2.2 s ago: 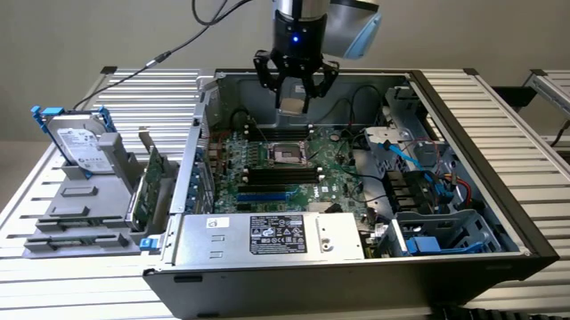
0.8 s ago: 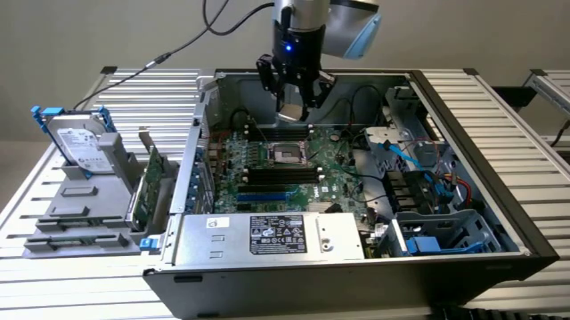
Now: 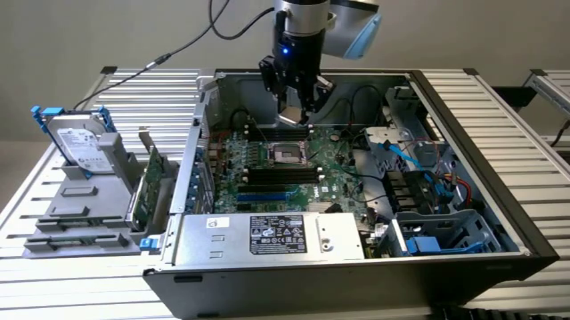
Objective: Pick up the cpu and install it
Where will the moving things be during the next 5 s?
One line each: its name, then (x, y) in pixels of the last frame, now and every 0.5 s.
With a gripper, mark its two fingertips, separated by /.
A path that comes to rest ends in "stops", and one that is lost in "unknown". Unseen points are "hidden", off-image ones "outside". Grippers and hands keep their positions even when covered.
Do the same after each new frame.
square silver CPU chip: (290, 116) (291, 119) (291, 122) (291, 125) (291, 128) (291, 130) (291, 132) (291, 134) stops
gripper: (302, 122)/(283, 112) (302, 125)/(284, 114) (302, 128)/(285, 117) (301, 131)/(286, 119) (301, 134)/(287, 121) (300, 138)/(288, 124) (299, 141)/(289, 126) (299, 143)/(291, 128) (298, 144)/(291, 129) stops

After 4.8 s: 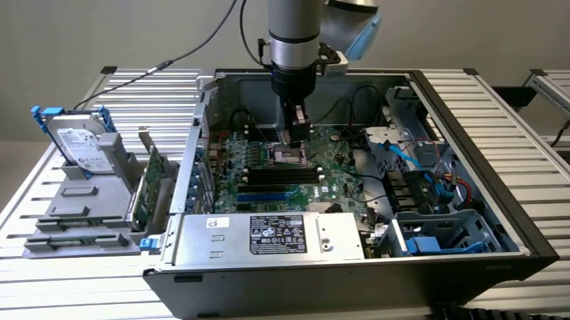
gripper: (295, 146)/(289, 131) (293, 148)/(289, 132) (292, 150)/(288, 134) (290, 152)/(288, 136) (288, 152)/(287, 137) stops

